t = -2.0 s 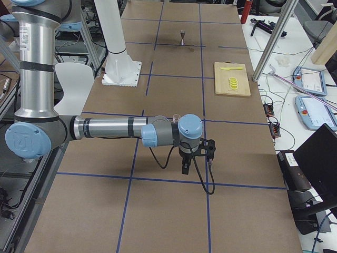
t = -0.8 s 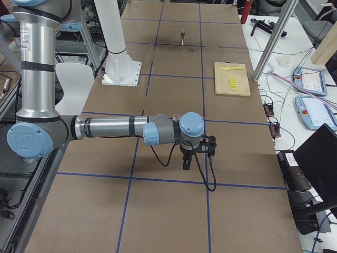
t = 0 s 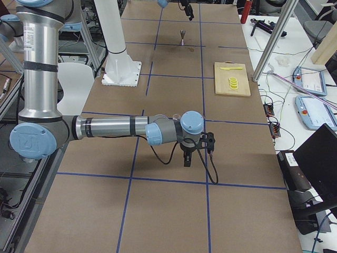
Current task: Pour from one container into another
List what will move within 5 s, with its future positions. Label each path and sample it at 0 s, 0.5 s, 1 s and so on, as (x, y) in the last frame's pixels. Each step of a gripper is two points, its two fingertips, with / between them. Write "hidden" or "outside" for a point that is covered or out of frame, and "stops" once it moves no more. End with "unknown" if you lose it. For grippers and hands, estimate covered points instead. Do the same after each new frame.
robot's left gripper: (189, 28)/(186, 30) (184, 30)/(183, 34) (179, 33)/(178, 38) (176, 36)/(176, 41) (176, 39)/(175, 44) (176, 42)/(175, 48) (177, 42)/(177, 47) (178, 43)/(178, 48) stops

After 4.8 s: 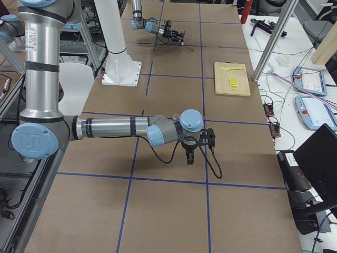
steel double-cone jigger: (183, 38) (183, 38) (183, 37) (183, 36) (184, 34) (183, 40) (182, 45) (182, 49) (181, 53) (180, 57) (180, 58)
robot's left gripper: (178, 45)/(178, 49) (179, 46)/(179, 49) (179, 46)/(179, 48) (180, 45)/(180, 47) (181, 44)/(180, 45) (181, 45)/(181, 47) (181, 50)/(180, 52) (178, 59)/(177, 61) (177, 63)/(175, 65) (177, 66)/(175, 68) (176, 68)/(175, 69)
robot's right gripper: (188, 144)/(189, 161) (188, 144)/(189, 161) (188, 144)/(189, 161) (188, 144)/(189, 161) (189, 142)/(191, 159) (189, 129)/(192, 145) (184, 113)/(189, 128) (179, 99)/(184, 111) (175, 91)/(179, 103) (173, 88)/(176, 100) (171, 88)/(174, 99)

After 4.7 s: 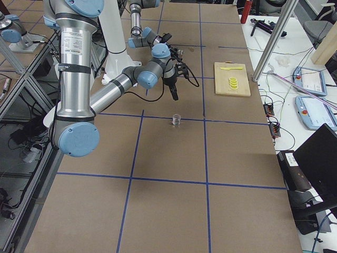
steel double-cone jigger: (180, 58) (180, 59) (179, 59) (178, 61) (177, 64) stops
robot's right gripper: (173, 88)/(176, 100) (170, 88)/(173, 99) (170, 89)/(170, 100) (169, 92)/(168, 102) (170, 96)/(168, 106) (171, 99)/(169, 109) (172, 104)/(170, 115) (172, 111)/(170, 122) (171, 116)/(169, 126) (172, 115)/(170, 125) (174, 117)/(172, 127)

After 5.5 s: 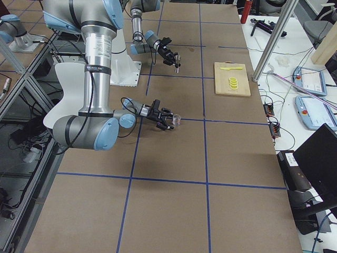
small clear glass cup: (176, 120) (176, 120) (176, 120) (176, 120) (177, 119) (178, 111) (178, 98) (179, 81) (179, 65) (180, 56) (178, 54)
robot's right gripper: (176, 118)/(174, 128) (177, 118)/(175, 127) (178, 117)/(176, 127) (178, 117)/(176, 126) (178, 119)/(177, 125) (179, 111)/(179, 117) (179, 98)/(180, 103) (179, 77)/(180, 82) (180, 62)/(181, 66) (180, 57)/(181, 61) (177, 56)/(179, 59)

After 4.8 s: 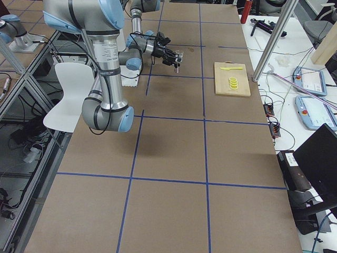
robot's right gripper: (179, 57)/(180, 60) (177, 55)/(178, 57) (177, 54)/(179, 55) (177, 55)/(179, 56) (177, 56)/(179, 55) (177, 56)/(180, 55) (178, 55)/(180, 54) (178, 56)/(181, 54) (178, 57)/(181, 54) (179, 56)/(182, 52) (180, 55)/(183, 51)

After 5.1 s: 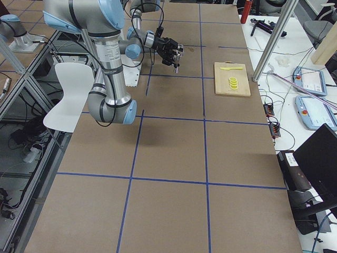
steel double-cone jigger: (177, 64) (177, 64) (177, 64) (177, 64) (177, 64) (177, 63) (178, 59) (180, 47) (182, 35) (182, 29) (181, 29)
small clear glass cup: (180, 50) (180, 50) (179, 50) (179, 49) (178, 48) (178, 54) (177, 60) (177, 69) (176, 77) (176, 81) (176, 82)
robot's left gripper: (173, 72)/(171, 73) (173, 72)/(171, 73) (173, 72)/(171, 73) (173, 72)/(171, 74) (173, 72)/(171, 73) (174, 72)/(172, 73) (174, 69)/(172, 70) (177, 59)/(176, 60) (179, 46)/(178, 48) (180, 36)/(180, 37) (179, 36)/(178, 37)
robot's right gripper: (180, 55)/(183, 51) (180, 57)/(183, 53) (180, 57)/(183, 52) (179, 55)/(182, 51) (178, 53)/(180, 50) (178, 54)/(180, 54) (177, 64)/(178, 67) (176, 77)/(177, 81) (177, 82)/(178, 86) stops

